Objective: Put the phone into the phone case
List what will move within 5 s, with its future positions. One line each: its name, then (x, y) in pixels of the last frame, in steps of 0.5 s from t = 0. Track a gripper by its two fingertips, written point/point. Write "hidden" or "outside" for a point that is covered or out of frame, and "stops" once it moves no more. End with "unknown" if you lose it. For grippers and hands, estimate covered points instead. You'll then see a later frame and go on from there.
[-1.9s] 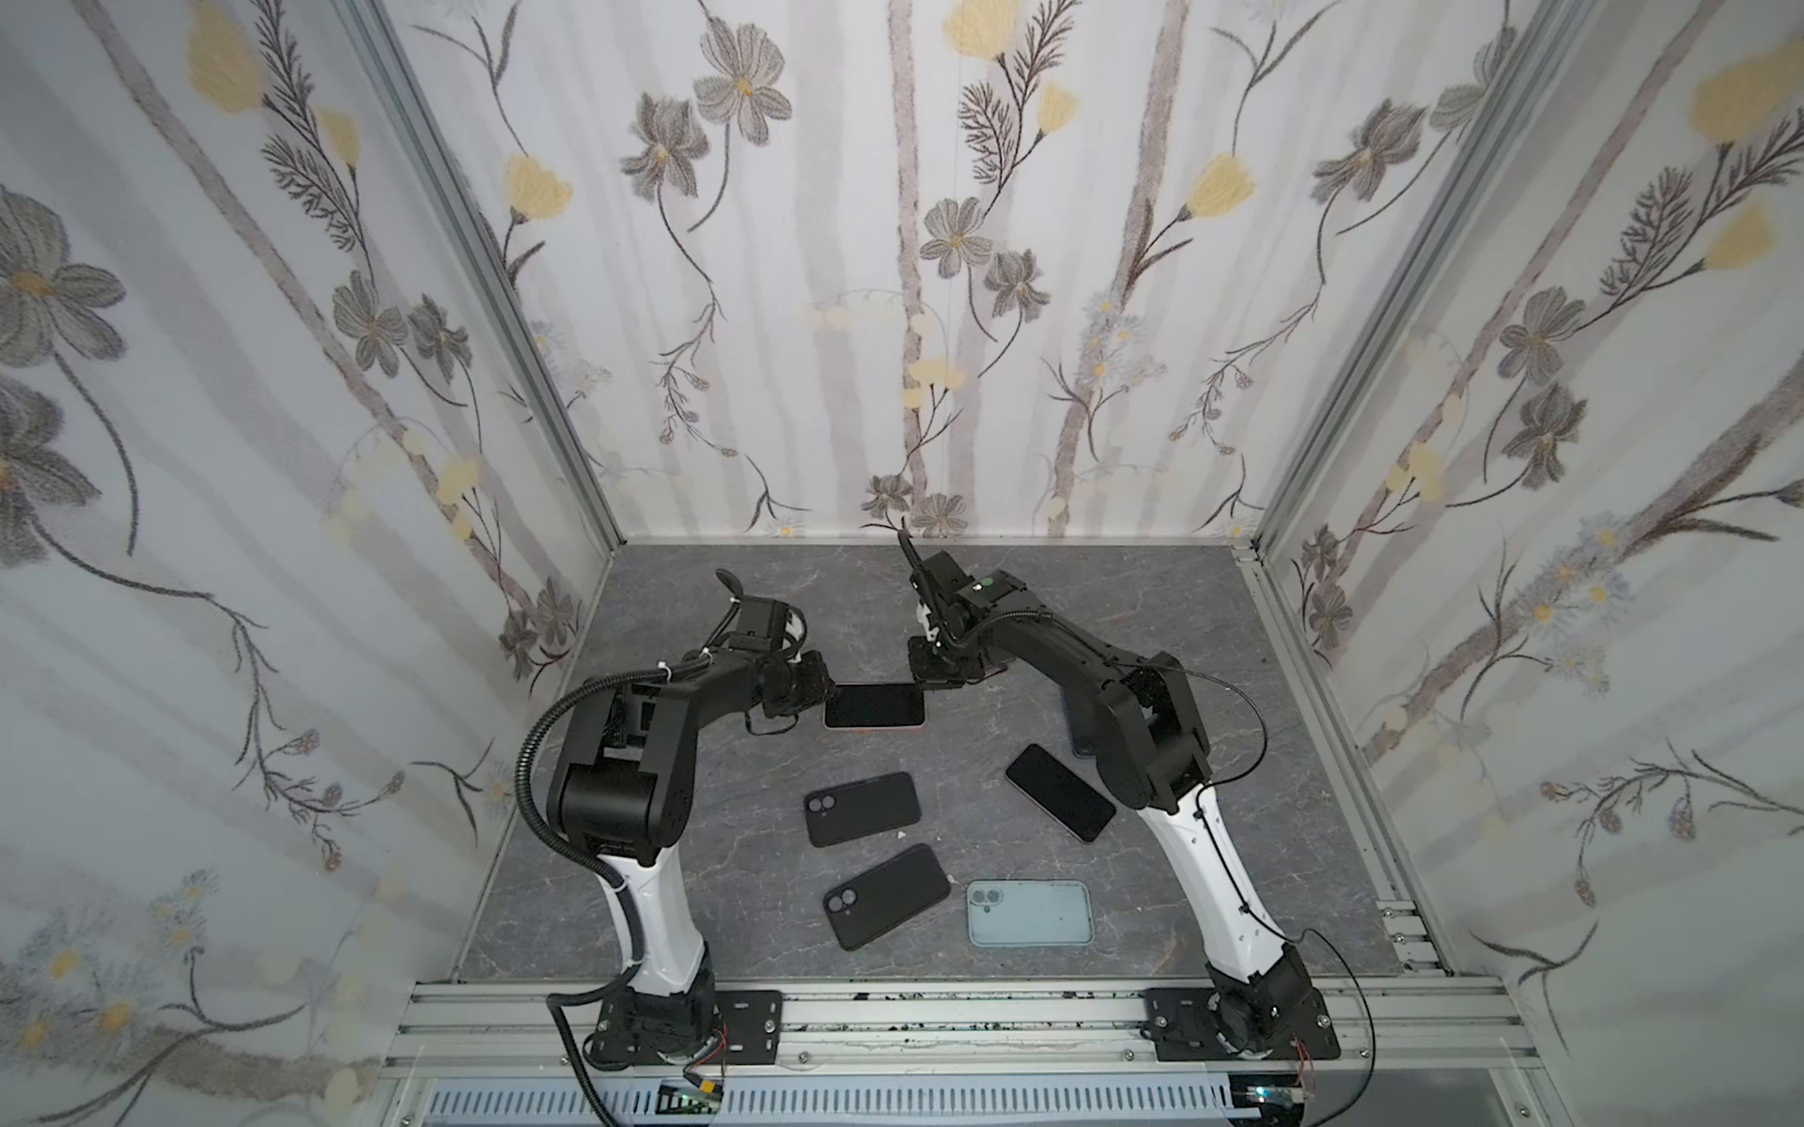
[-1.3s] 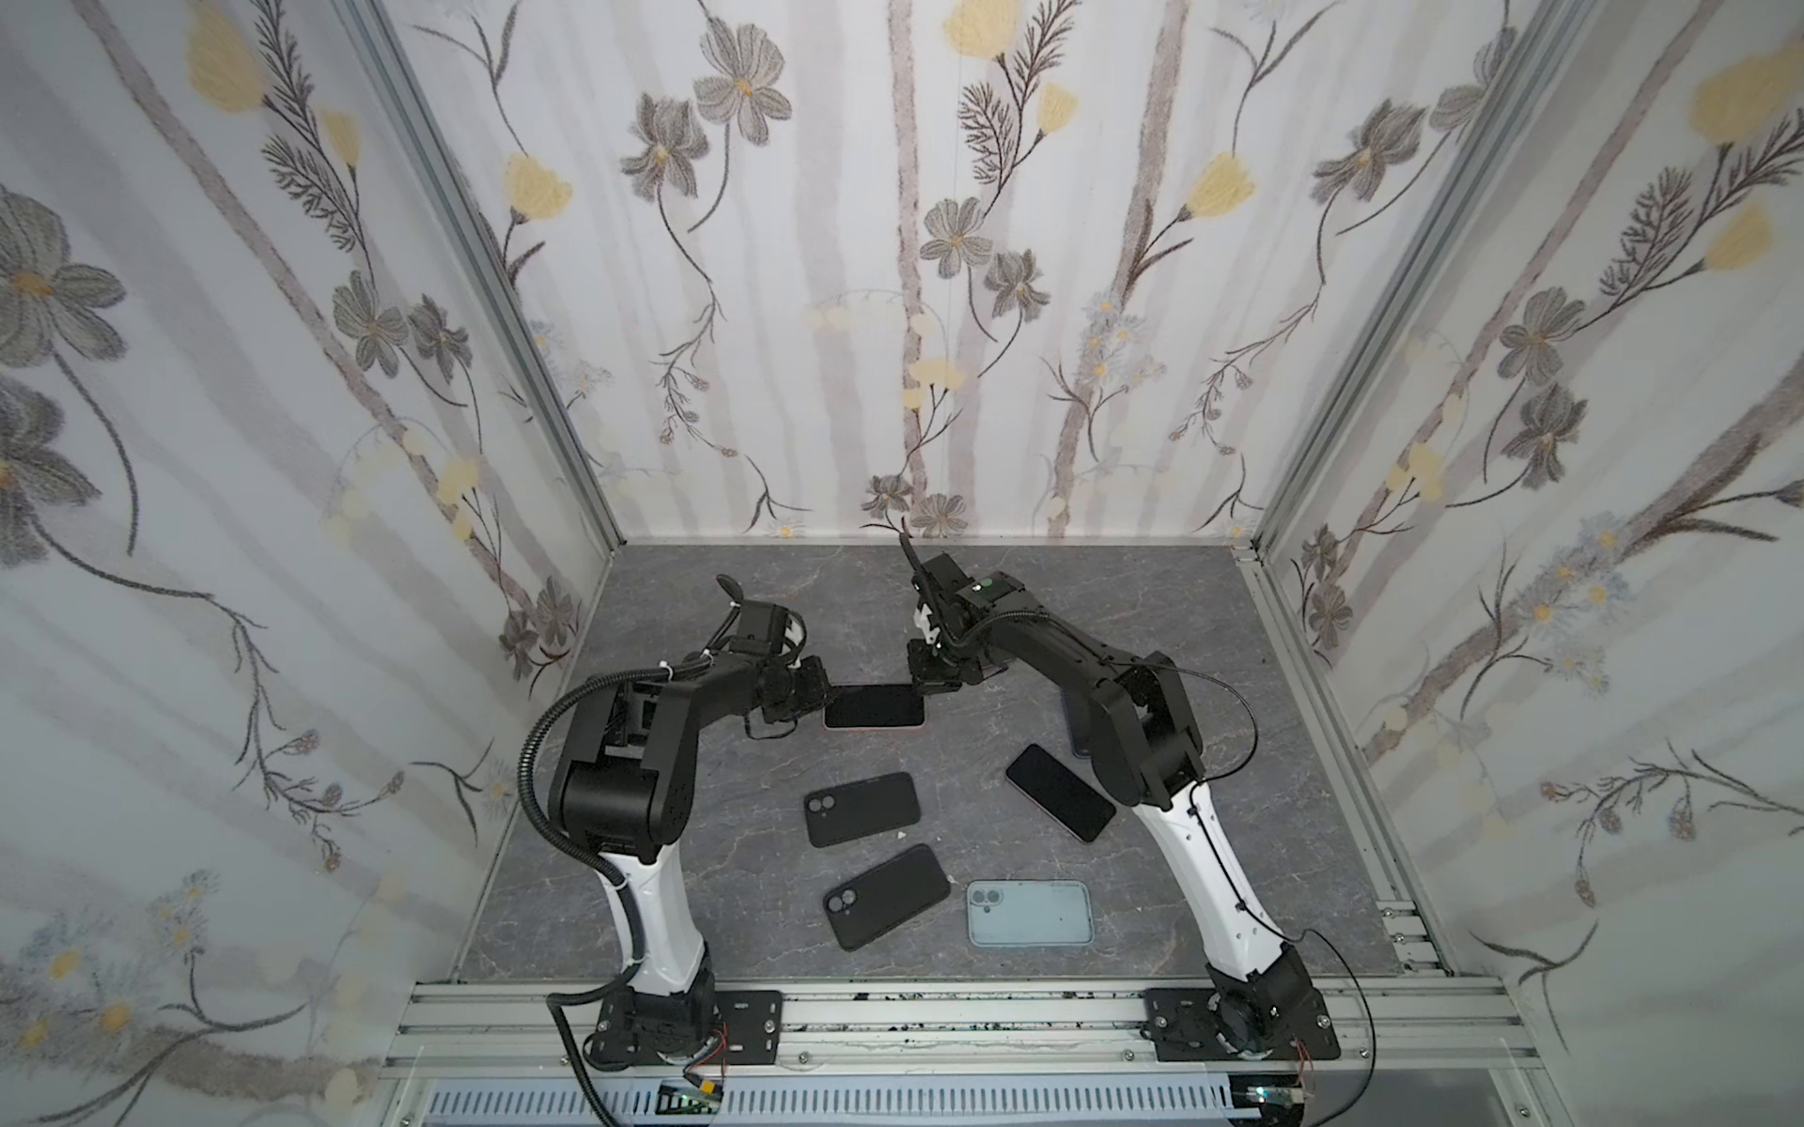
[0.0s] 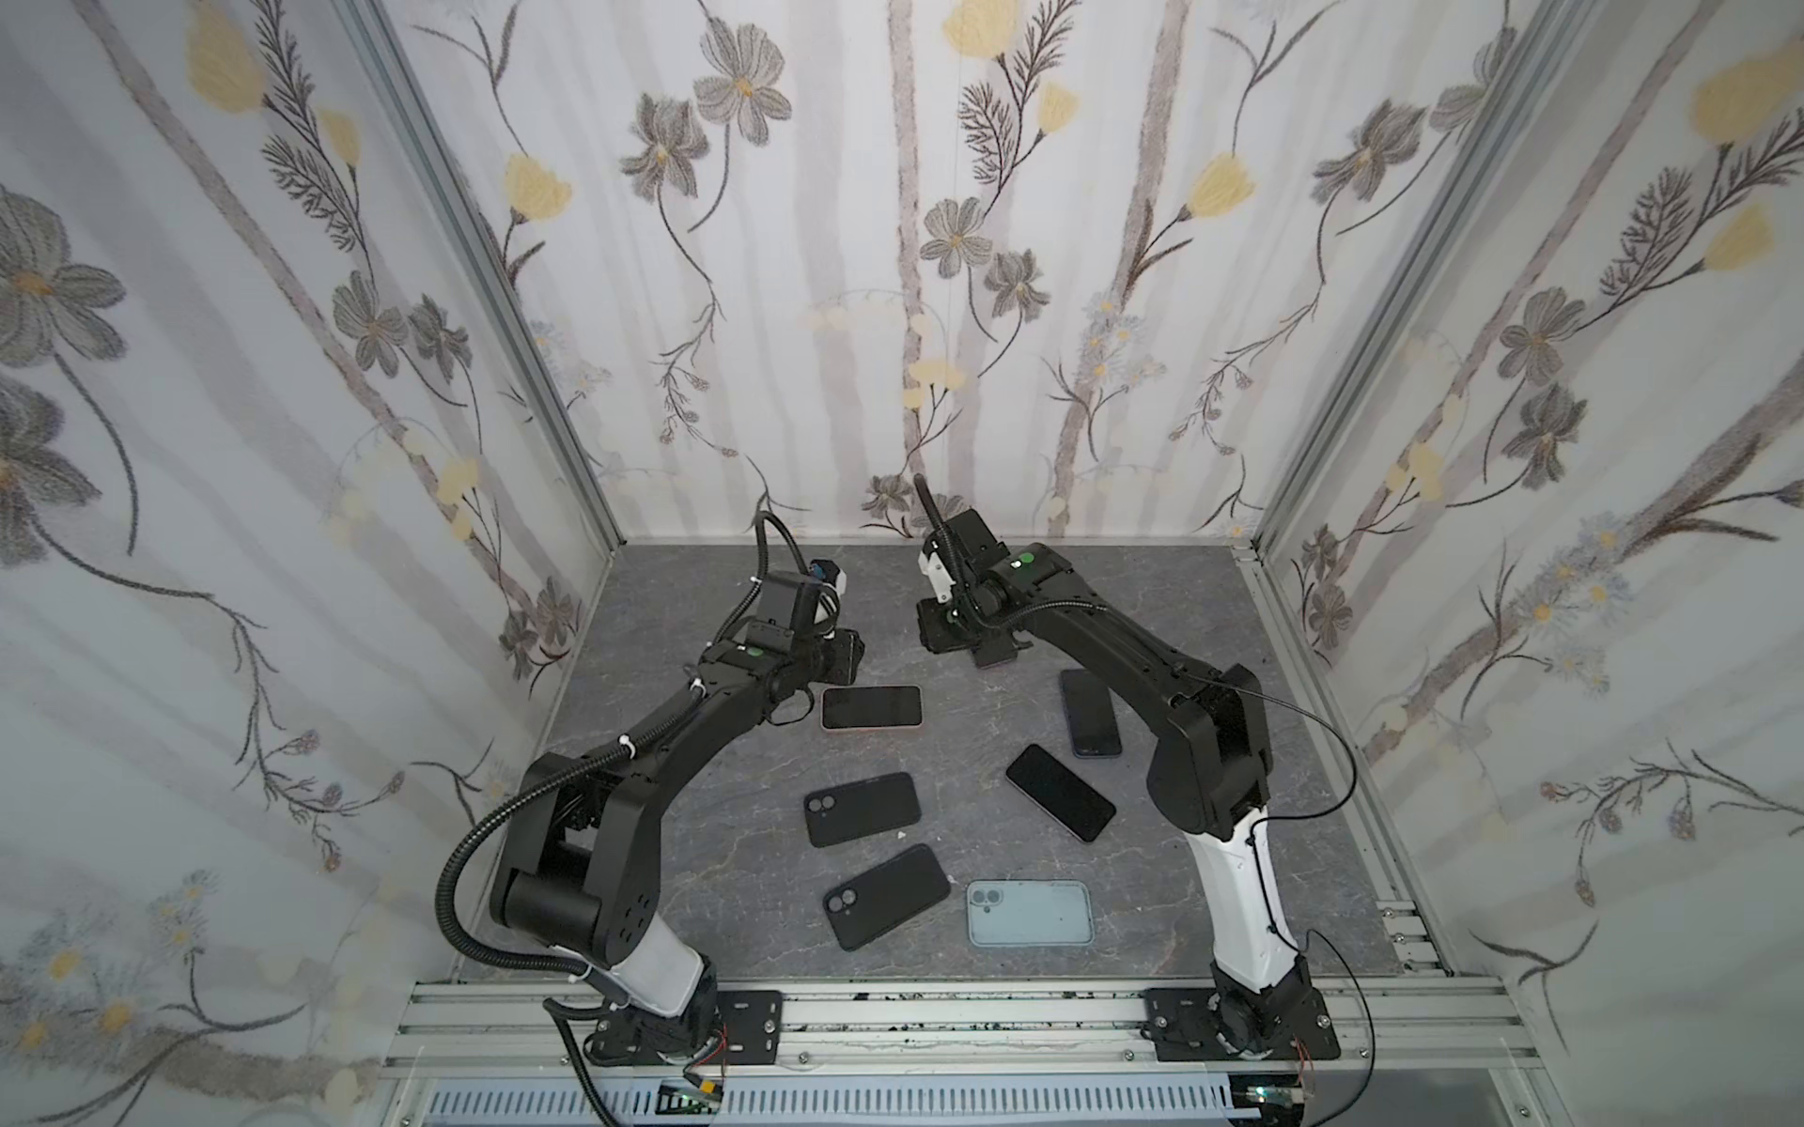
left gripper: (860, 659)/(851, 685) (861, 706)/(847, 741) (862, 752)/(843, 797) (859, 780)/(843, 828) (872, 786)/(855, 836) (889, 780)/(868, 827) stops
right gripper: (925, 628)/(933, 654) (984, 673)/(995, 703) (1043, 718)/(1057, 752) (1077, 755)/(1087, 797) (1076, 764)/(1091, 811) (1058, 770)/(1089, 805) (1048, 781)/(1088, 812) (1042, 789)/(1082, 816) (1040, 792)/(1079, 817) stops

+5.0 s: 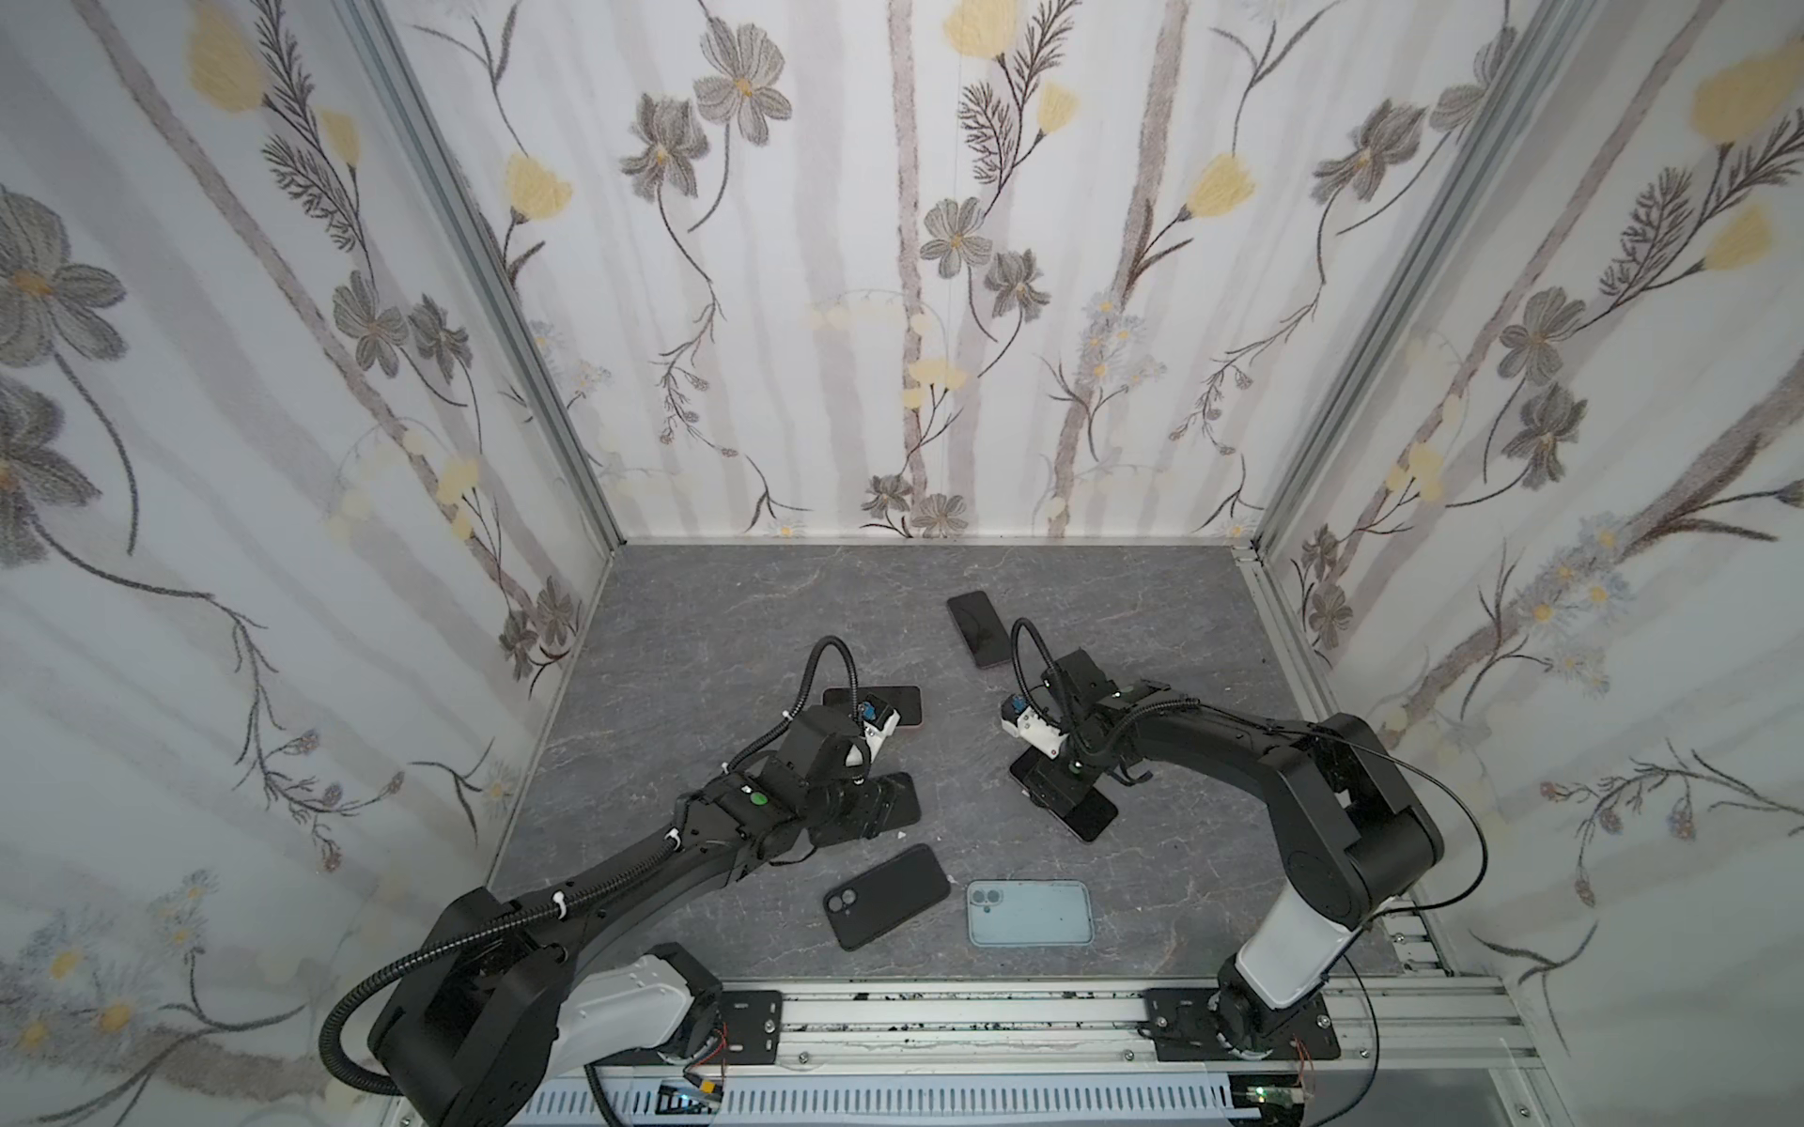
black smartphone: (1063, 792) (1061, 793) (1060, 794) (1054, 789) (1051, 780) (1026, 761) (1009, 755) (984, 737) (952, 683) (929, 595) (933, 597)
left gripper: (896, 792)/(874, 837) (895, 778)/(871, 823) (894, 764)/(868, 810) (914, 739)/(887, 786) (939, 721)/(910, 766) (973, 704)/(947, 735) (978, 721)/(953, 747) (953, 718)/(943, 733) (921, 673)/(915, 690) (885, 605)/(882, 616) (882, 608)/(882, 619)
right gripper: (1032, 795)/(1065, 814) (1029, 790)/(1059, 812) (1026, 786)/(1052, 809) (1024, 784)/(1051, 807) (1023, 778)/(1051, 803) (1001, 764)/(1037, 800) (987, 764)/(1023, 800) (986, 754)/(1020, 791) (992, 715)/(1010, 755) (1042, 592)/(1075, 658) (991, 594)/(998, 614)

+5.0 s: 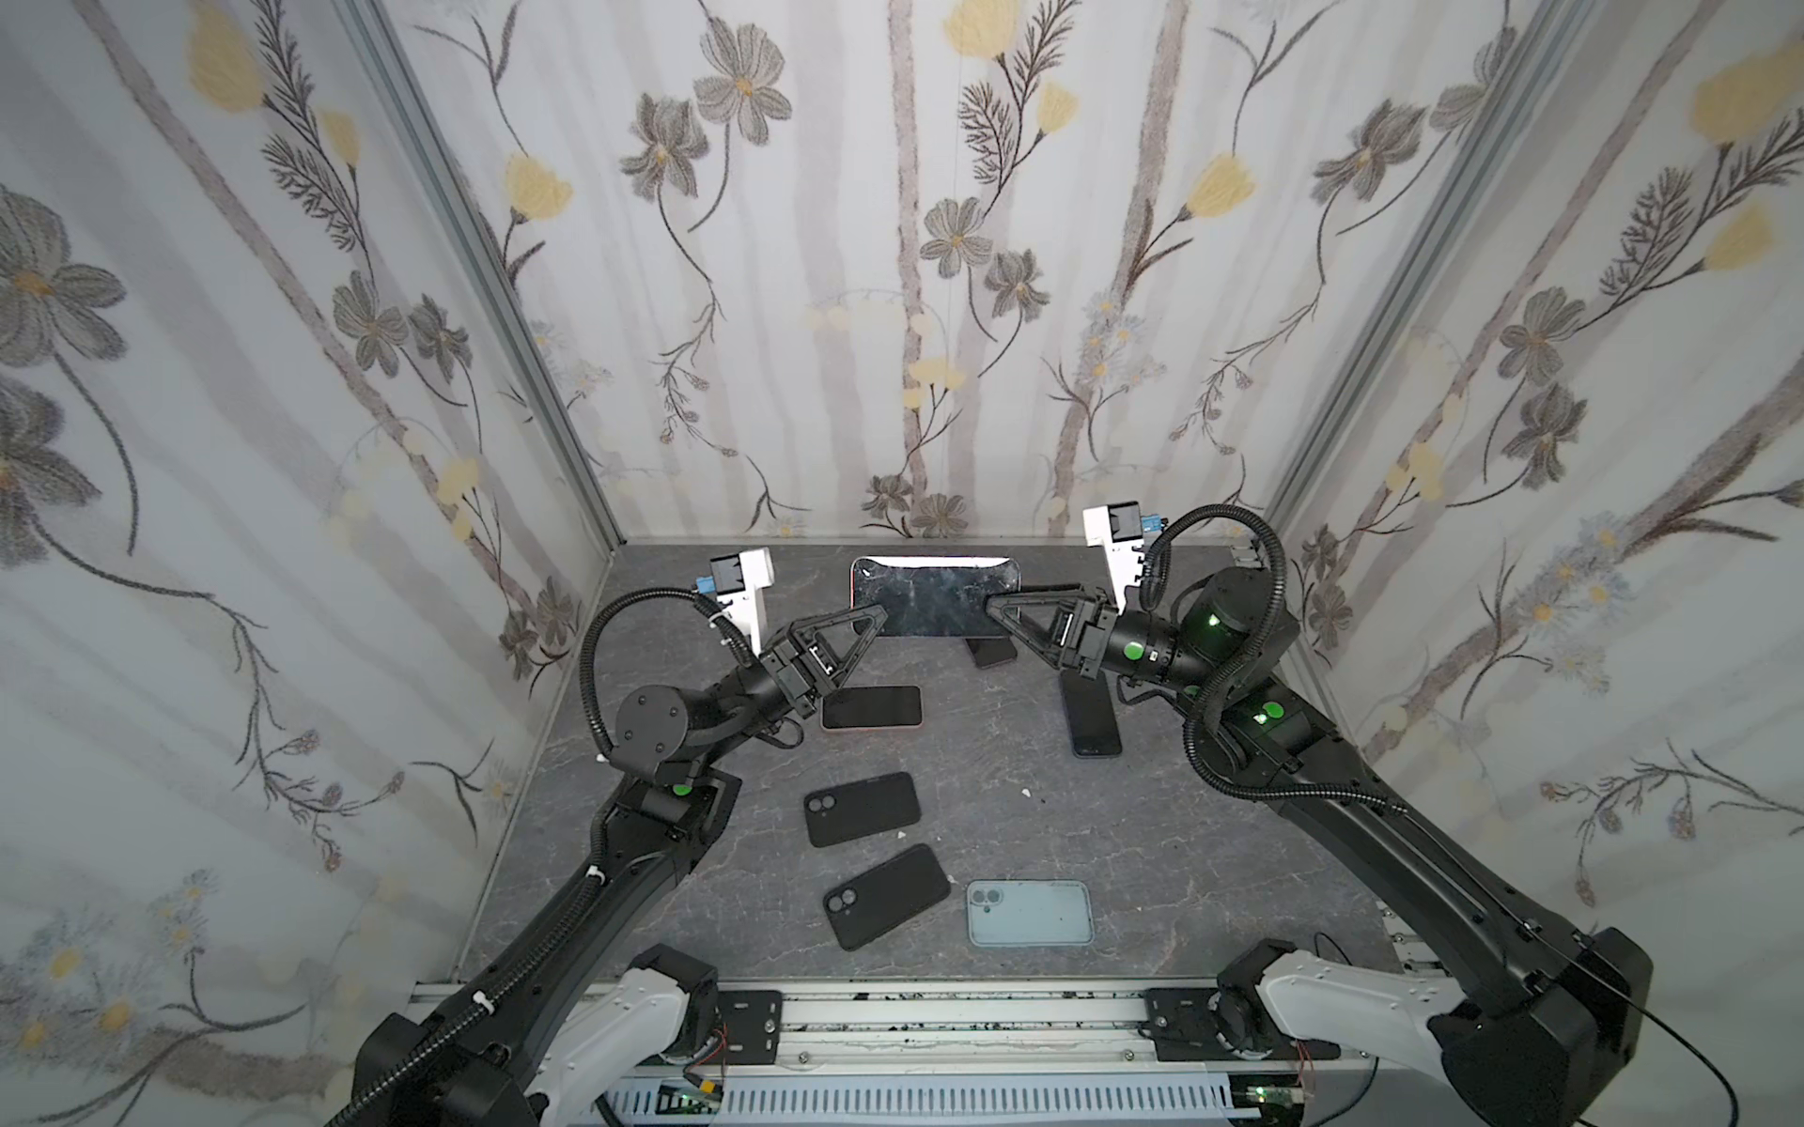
black smartphone: (933, 597) (938, 603) (944, 608) (939, 633) (913, 692) (869, 770) (857, 788) stops
left gripper: (882, 609)/(882, 620) (862, 617)/(866, 627) (841, 626)/(850, 635) (824, 658)/(831, 675) (814, 724)/(811, 755) (812, 778)/(809, 800) (812, 796)/(809, 815) (812, 804)/(809, 822) stops
right gripper: (987, 594)/(992, 611) (985, 597)/(991, 614) (984, 599)/(990, 616) (972, 622)/(976, 639) (939, 678)/(943, 695) (901, 745)/(906, 759) (891, 758)/(897, 774) (891, 758)/(896, 775) (895, 761)/(901, 777) stops

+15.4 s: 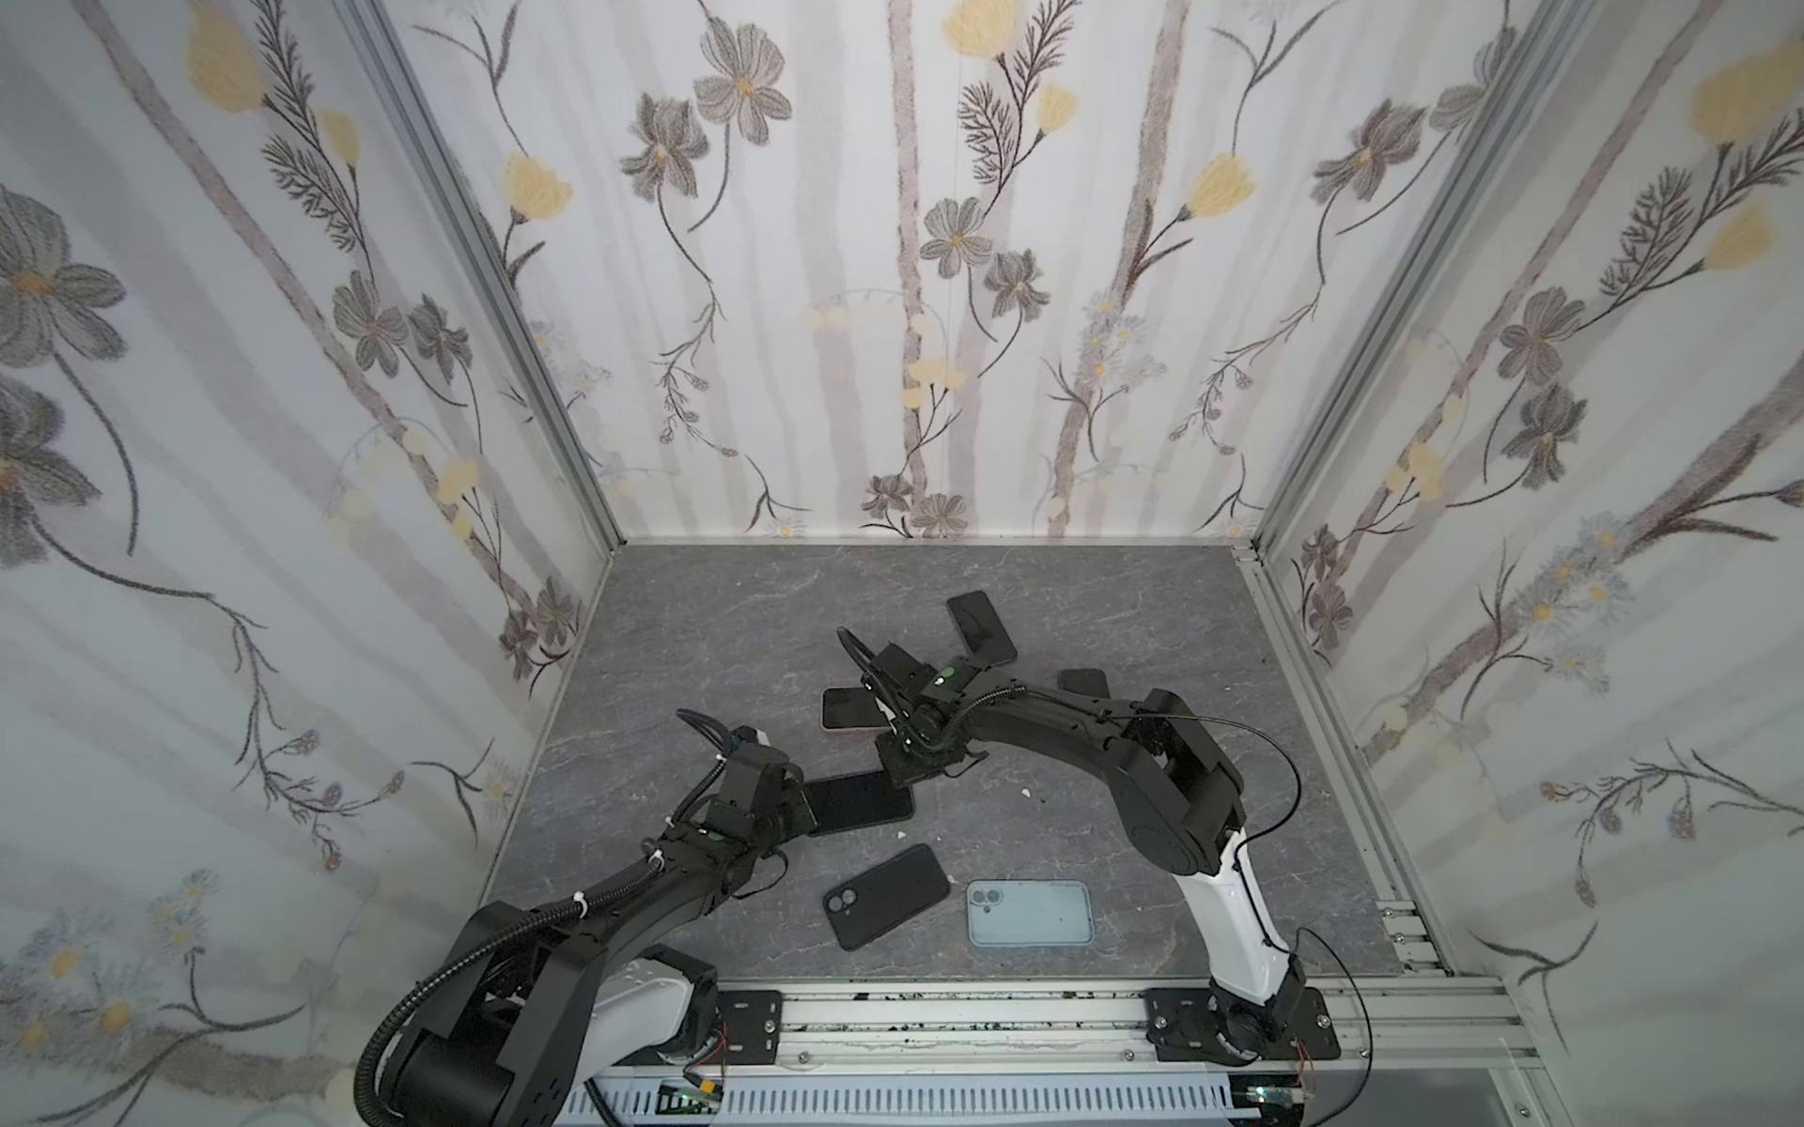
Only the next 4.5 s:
left gripper: (815, 809)/(815, 823) (815, 811)/(815, 826) (815, 811)/(815, 826) (815, 811)/(815, 826) (815, 811)/(815, 826) (814, 810)/(814, 824) (807, 788)/(809, 807) (785, 716)/(792, 759) stops
right gripper: (891, 775)/(899, 786) (894, 775)/(902, 786) (891, 775)/(899, 786) (891, 778)/(899, 789) (891, 780)/(899, 791) (890, 779)/(899, 791) (885, 780)/(900, 793) (871, 804)/(906, 813) (852, 831)/(894, 835) (848, 828)/(897, 828)

